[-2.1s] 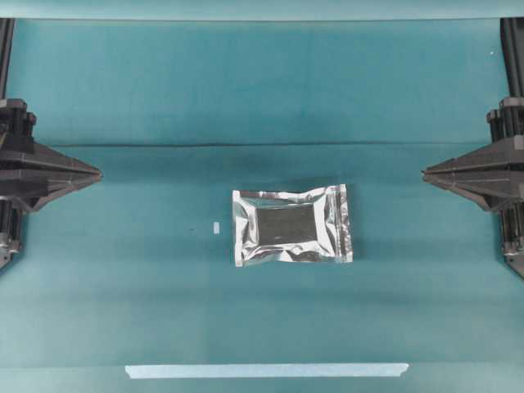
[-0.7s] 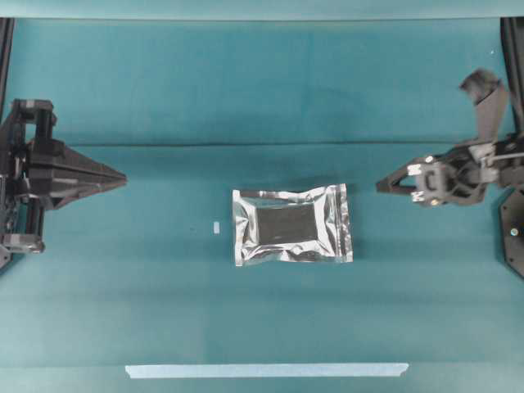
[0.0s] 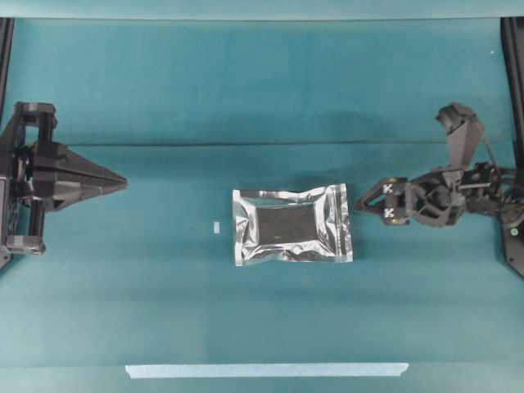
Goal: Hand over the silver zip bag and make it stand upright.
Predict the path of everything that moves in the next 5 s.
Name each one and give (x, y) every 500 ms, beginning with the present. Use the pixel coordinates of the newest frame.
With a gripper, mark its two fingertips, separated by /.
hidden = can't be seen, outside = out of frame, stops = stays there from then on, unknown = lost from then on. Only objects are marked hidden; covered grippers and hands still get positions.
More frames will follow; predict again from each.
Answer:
silver zip bag: (292, 225) (292, 225) (292, 225) (292, 225) (293, 225) (294, 230) (299, 229) (304, 220) (291, 220) (283, 215) (277, 210)
left gripper: (127, 181)/(127, 186) (127, 183)/(127, 187) (127, 183)/(127, 188) (127, 183)/(127, 188) (127, 184)/(127, 188) (127, 184)/(127, 189) (129, 183)/(129, 188) (137, 182)/(137, 188) (138, 173)/(137, 191) (142, 168)/(142, 202) (146, 165)/(147, 210)
right gripper: (355, 203)/(355, 208) (336, 213)/(336, 218) (319, 220)/(320, 224) (319, 220)/(320, 225) (318, 223)/(319, 227) (320, 229)/(321, 233) (321, 217)/(324, 221) (318, 216)/(318, 222) (308, 216)/(307, 221) (301, 210)/(300, 216) (295, 206)/(295, 212)

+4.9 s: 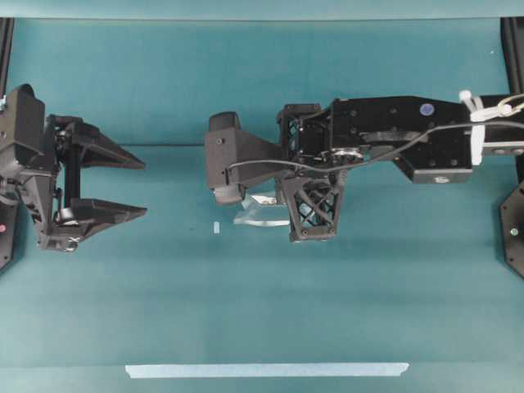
left gripper: (146, 165)/(147, 210) (145, 166)/(147, 210) (145, 168)/(147, 212) (151, 172)/(154, 215) (154, 173)/(156, 216) (167, 183)/(169, 226) (190, 192)/(193, 234) (221, 190)/(224, 228) (253, 192)/(257, 228) (266, 196)/(271, 225) (268, 200)/(274, 220)

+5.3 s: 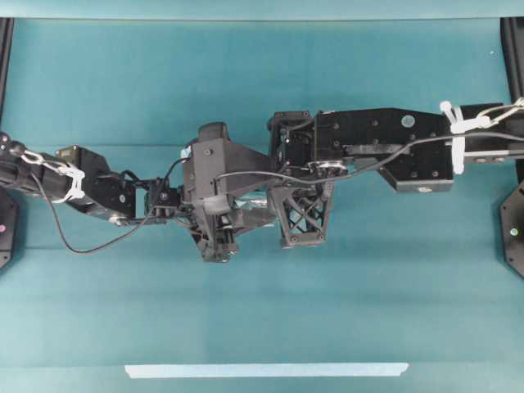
right gripper: (291, 205)/(291, 211) (287, 198)/(287, 218) (279, 182)/(279, 229) (289, 167)/(288, 219) (310, 161)/(307, 212) (333, 158)/(330, 208) (356, 156)/(352, 205) stops

